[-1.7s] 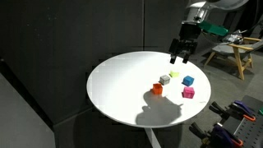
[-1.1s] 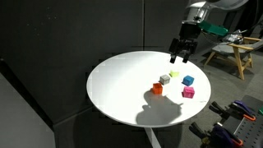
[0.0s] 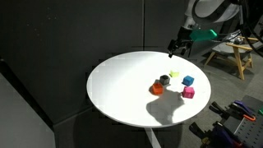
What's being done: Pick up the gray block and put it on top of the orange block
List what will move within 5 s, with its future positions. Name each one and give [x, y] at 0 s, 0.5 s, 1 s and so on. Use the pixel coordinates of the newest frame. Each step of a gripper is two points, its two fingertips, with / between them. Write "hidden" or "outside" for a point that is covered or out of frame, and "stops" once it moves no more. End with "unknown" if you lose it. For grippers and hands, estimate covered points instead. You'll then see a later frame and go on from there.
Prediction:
gripper: [182, 55]/[171, 57] [180, 57]/[168, 59] [175, 60]/[165, 62] [174, 64]/[164, 67] [175, 67]/[164, 70] [175, 67]/[164, 70] [174, 70]/[163, 72] [173, 74]/[163, 77] [172, 77]/[163, 79] [170, 78]/[163, 80] [170, 78]/[165, 80]

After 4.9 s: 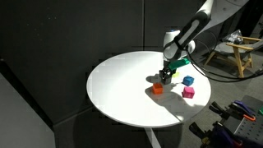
gray block: [166, 79] [168, 76] [171, 74] [173, 75] [171, 78] [167, 80] [161, 82] [159, 83] stops
gripper: [170, 78]/[165, 80] [172, 75]/[166, 77] [175, 72]/[170, 75] [177, 73]/[173, 77] [175, 77]/[172, 80] [171, 79]/[168, 82] [164, 80]/[161, 83] [163, 78]/[158, 84] [166, 75]/[160, 81] [171, 68]/[164, 74] [176, 66]/[167, 71]

